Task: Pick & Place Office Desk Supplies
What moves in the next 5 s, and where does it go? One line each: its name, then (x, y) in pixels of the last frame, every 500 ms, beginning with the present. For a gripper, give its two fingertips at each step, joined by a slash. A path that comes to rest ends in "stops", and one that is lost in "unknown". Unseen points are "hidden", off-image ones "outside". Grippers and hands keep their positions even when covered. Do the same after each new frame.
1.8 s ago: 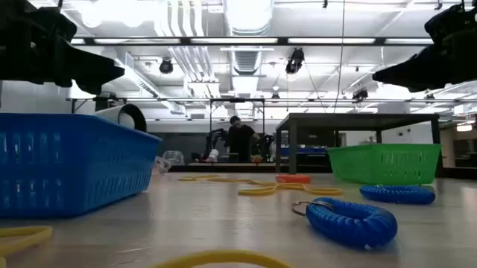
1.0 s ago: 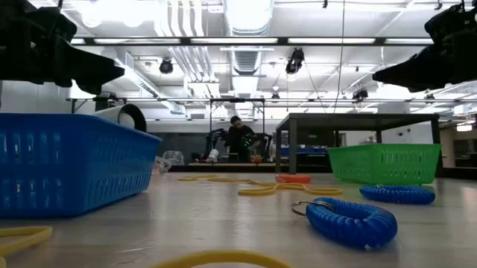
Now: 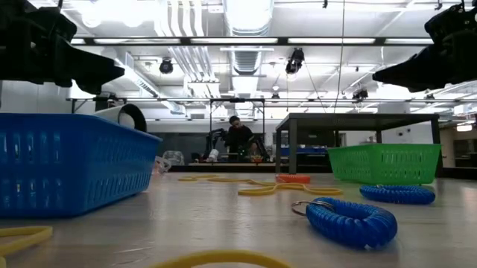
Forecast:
robot's right gripper: (375, 77)/(373, 78) (375, 77)/(373, 78) (375, 77)/(373, 78) (375, 71)/(373, 73) (376, 33)/(374, 38) (336, 20)/(336, 24) (274, 24)/(273, 28) (244, 54)/(241, 57) (231, 68)/(227, 69) (212, 100)/(207, 99) (206, 141)/(203, 140)

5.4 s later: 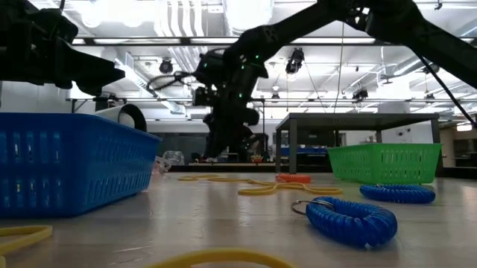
yellow rubber band: (198, 178) (198, 178) (198, 178) (198, 177) (199, 177) (207, 149) (220, 102) (233, 55) (271, 41) (326, 49) (353, 82)
robot's right gripper: (213, 158)/(210, 158) (211, 168)/(209, 167) (211, 177)/(209, 176) (213, 182)/(211, 181) (210, 179)/(210, 179) (204, 154)/(204, 154) (207, 90)/(207, 90) (230, 26)/(230, 26) (282, 10)/(282, 10) (333, 13)/(333, 13) (368, 45)/(368, 45)

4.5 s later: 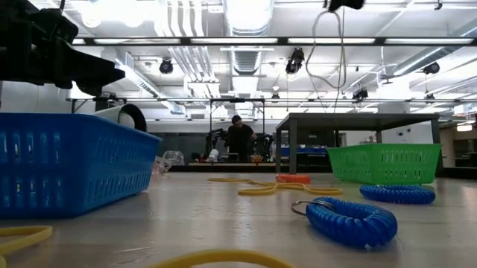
yellow rubber band: (326, 49) (353, 82) (379, 115) (390, 143) (388, 154) hidden hidden hidden hidden hidden hidden
robot's right gripper: (333, 13)/(333, 13) (368, 45)/(368, 45) (381, 91)/(381, 91) (382, 129)/(382, 129) (383, 138)/(383, 138) (379, 133)/(378, 135) (379, 132)/(378, 137) (354, 74)/(355, 82) (308, 68)/(312, 78) (261, 106)/(269, 114) (244, 148)/(254, 151)

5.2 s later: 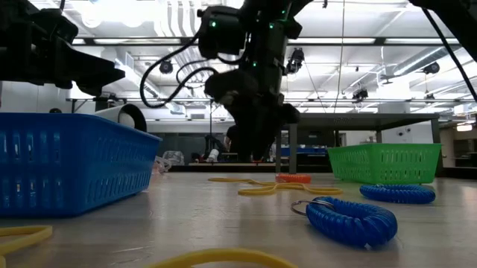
yellow rubber band: (242, 182) (242, 182) (242, 182) (240, 175) (235, 157) (230, 140) (265, 75) (330, 52) (372, 60) (379, 105) (380, 133)
robot's right gripper: (246, 159)/(256, 161) (246, 169)/(256, 170) (246, 183)/(254, 184) (255, 188)/(257, 188) (249, 178)/(249, 178) (239, 114)/(239, 114) (270, 51)/(270, 51) (335, 39)/(335, 39) (378, 48)/(378, 48) (389, 94)/(389, 94) (383, 127)/(383, 127)

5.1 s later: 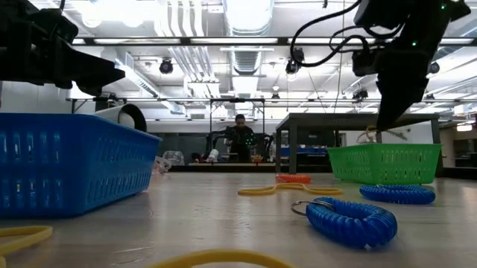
robot's right gripper: (379, 131)/(379, 131) (384, 153)/(384, 153) (380, 156)/(380, 156) (378, 155)/(380, 156) (380, 154)/(383, 157) (361, 102)/(364, 108) (329, 64)/(333, 73) (297, 91)/(304, 98) (299, 123)/(308, 128) (296, 160)/(305, 161) (293, 173)/(302, 173)

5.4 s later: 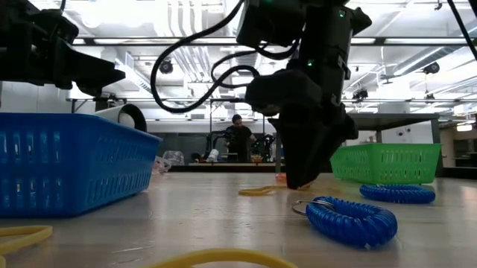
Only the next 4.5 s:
yellow rubber band: (288, 188) (290, 186) (293, 176) (304, 126) (328, 98) (365, 91) (375, 97) (385, 118) (392, 143) (394, 152)
robot's right gripper: (292, 188)/(302, 188) (296, 189)/(298, 189) (298, 179)/(298, 179) (301, 100)/(301, 100) (334, 56)/(334, 56) (368, 48)/(368, 48) (373, 60)/(373, 60) (372, 88)/(372, 88) (381, 137)/(381, 137) (377, 152)/(377, 152)

